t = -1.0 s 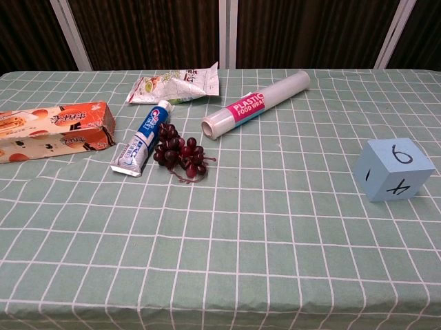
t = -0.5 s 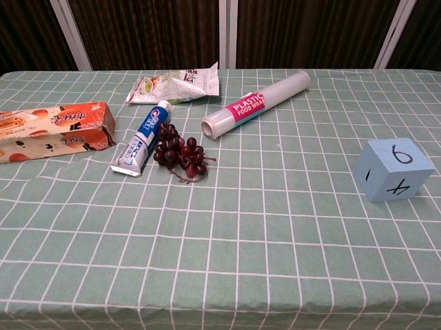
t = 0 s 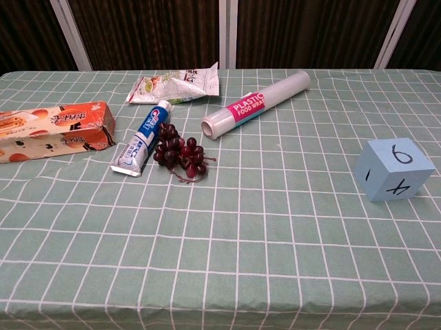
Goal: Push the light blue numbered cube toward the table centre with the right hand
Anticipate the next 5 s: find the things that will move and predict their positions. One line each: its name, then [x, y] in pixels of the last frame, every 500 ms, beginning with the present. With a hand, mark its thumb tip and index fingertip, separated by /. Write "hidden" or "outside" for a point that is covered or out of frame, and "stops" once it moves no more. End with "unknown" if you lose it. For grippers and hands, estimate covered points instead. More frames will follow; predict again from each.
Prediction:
light blue numbered cube: [393, 169] [393, 169] [391, 169] [378, 168] [355, 166] [343, 163] [338, 156] [332, 149] [331, 143] [342, 138] [339, 138]
right robot hand: outside outside outside [438, 208]/[399, 183] [433, 212]/[354, 180] [433, 195]/[335, 174] [435, 155]/[330, 164] [426, 127]/[320, 153] [412, 115]/[311, 141] [415, 106]/[319, 128] [409, 90]/[310, 102]

